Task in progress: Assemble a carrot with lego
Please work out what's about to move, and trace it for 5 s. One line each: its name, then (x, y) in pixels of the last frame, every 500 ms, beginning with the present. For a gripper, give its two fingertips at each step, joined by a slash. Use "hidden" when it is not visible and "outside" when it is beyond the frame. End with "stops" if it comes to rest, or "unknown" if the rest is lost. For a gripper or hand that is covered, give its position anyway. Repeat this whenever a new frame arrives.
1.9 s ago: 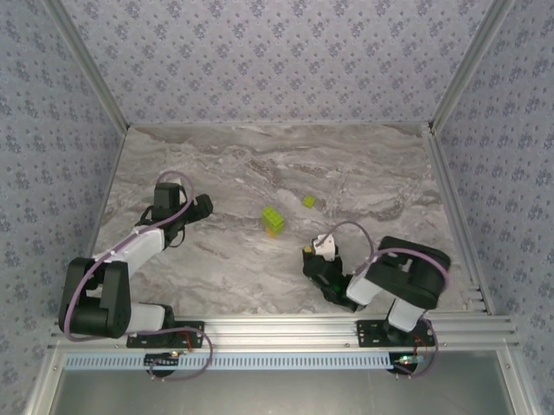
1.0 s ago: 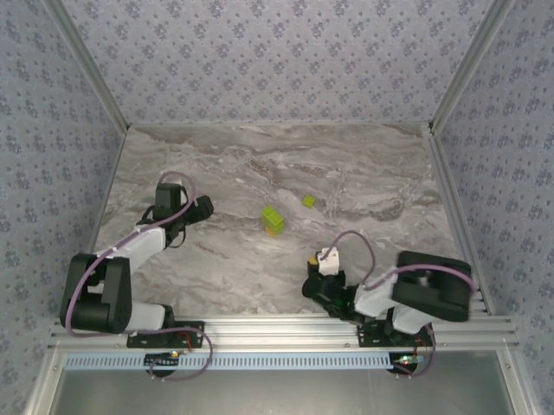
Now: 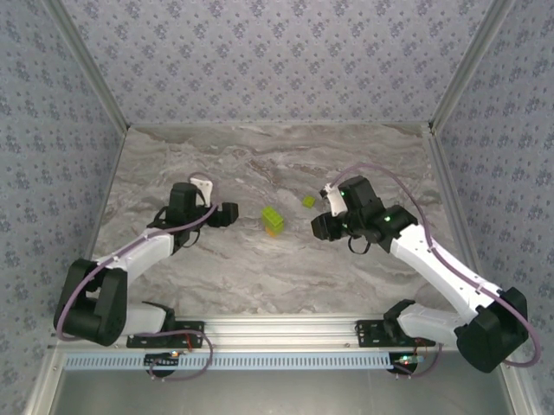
green and orange lego stack: (272, 221) (272, 221) (272, 221) (272, 221) (274, 221) (276, 221) (277, 220) (278, 220) (279, 221) (280, 221) (283, 225)
robot's left gripper: (212, 205)/(235, 207) (225, 217)/(249, 226) (247, 229)/(267, 244) (249, 219)/(269, 235) (255, 212)/(275, 229) (262, 213)/(280, 230) (268, 213)/(283, 228) (273, 215)/(284, 226) (275, 217)/(286, 229) (276, 221)/(285, 230) (278, 224)/(284, 230)

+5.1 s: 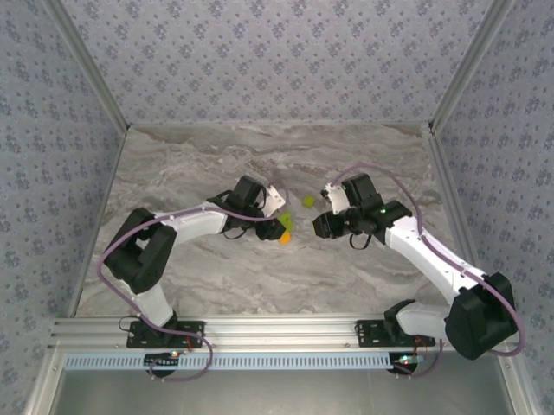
green and orange lego stack: (283, 227) (284, 238) (285, 247) (285, 250) stops
robot's left gripper: (279, 225)/(284, 231) (284, 241)/(286, 246) (284, 248)/(285, 252) stops
robot's right gripper: (315, 227)/(322, 225) (301, 222)/(307, 218) (296, 223)/(300, 218) (289, 220)/(292, 216) (284, 222)/(286, 218) (283, 227)/(285, 223) (285, 224)/(286, 221) (285, 223)/(285, 220) (283, 226)/(283, 224) stops

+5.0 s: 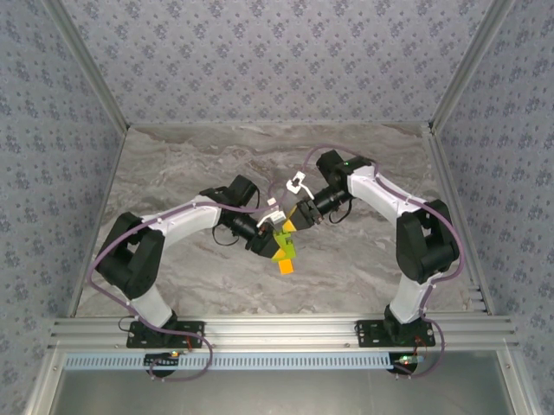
small green lego brick: (286, 227) (285, 230) (284, 231) (284, 229) (285, 228) hidden hidden hidden hidden hidden (223, 199)
robot's left gripper: (283, 250)/(284, 254) (282, 252)/(283, 256) (282, 252)/(283, 256) (281, 252)/(282, 256) (281, 252)/(282, 256) (280, 242)/(281, 247) (266, 221)/(272, 226) (227, 204)/(237, 202) (223, 217)/(238, 209) (227, 217)/(241, 208) (236, 221)/(252, 213)
robot's right gripper: (284, 229)/(285, 227) (284, 233)/(284, 230) (284, 233)/(284, 230) (283, 233)/(283, 230) (283, 233)/(283, 230) (288, 236)/(294, 228) (320, 196)/(345, 188) (339, 203)/(370, 205) (319, 210)/(347, 205) (307, 211)/(332, 201) (300, 205)/(322, 194)

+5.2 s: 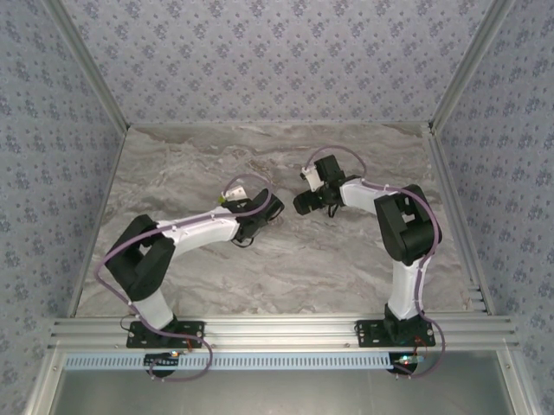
robot's left gripper: (237, 222)/(253, 214) (236, 224)/(252, 217) (226, 218)/(244, 211) (220, 216)/(239, 209) (199, 215)/(219, 206) (185, 214)/(204, 205) (174, 212)/(193, 202) (190, 215)/(211, 214) (213, 220)/(238, 231) (217, 210)/(242, 220) (218, 205)/(242, 215)
robot's right gripper: (298, 205)/(319, 195) (300, 205)/(312, 199) (299, 211)/(309, 208) (302, 235)/(312, 233) (301, 238)/(317, 237) (301, 237)/(316, 234) (301, 231)/(311, 230) (301, 234)/(310, 232) (299, 236)/(308, 234) stops

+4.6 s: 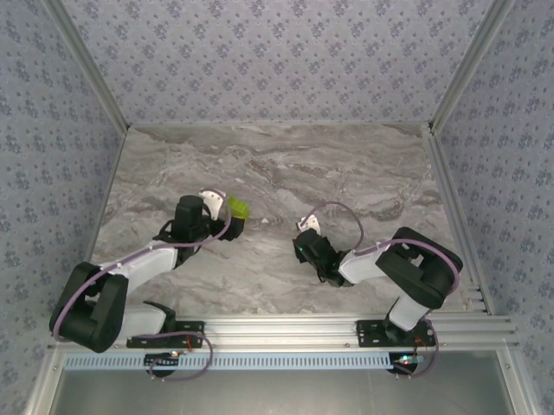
green and orange lego stack: (237, 213) (237, 212) (241, 209) (243, 208) (244, 208) (246, 209) (250, 213) (259, 237) (265, 249) (268, 255) (268, 257)
robot's left gripper: (216, 209)/(241, 218) (219, 204)/(243, 213) (228, 197)/(248, 206) (239, 197)/(249, 204) (241, 200)/(251, 206) (244, 201)/(253, 206) (248, 202)/(254, 207) (259, 225)/(263, 229) (271, 238)/(271, 243) (272, 243)/(272, 247) (272, 243)/(272, 248)
robot's right gripper: (299, 238)/(308, 235) (298, 238)/(307, 236) (296, 238)/(305, 235) (295, 238)/(304, 235) (294, 237)/(303, 234) (294, 237)/(302, 234) (294, 237)/(303, 233) (294, 217)/(301, 213) (282, 229)/(286, 224) (280, 227)/(283, 223) (276, 225)/(278, 222)

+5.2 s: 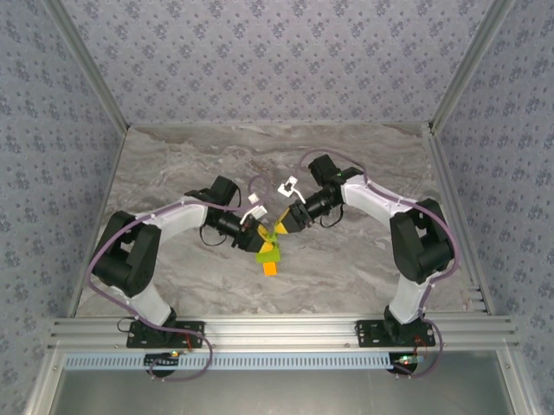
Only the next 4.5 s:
robot's right gripper: (277, 229)/(278, 227) (272, 231)/(272, 228) (273, 234)/(273, 231) (275, 234)/(276, 232) (275, 237)/(275, 234) (276, 239)/(275, 235) (274, 244)/(274, 240) (282, 230)/(283, 227) (271, 229)/(272, 226) (272, 235)/(273, 232)

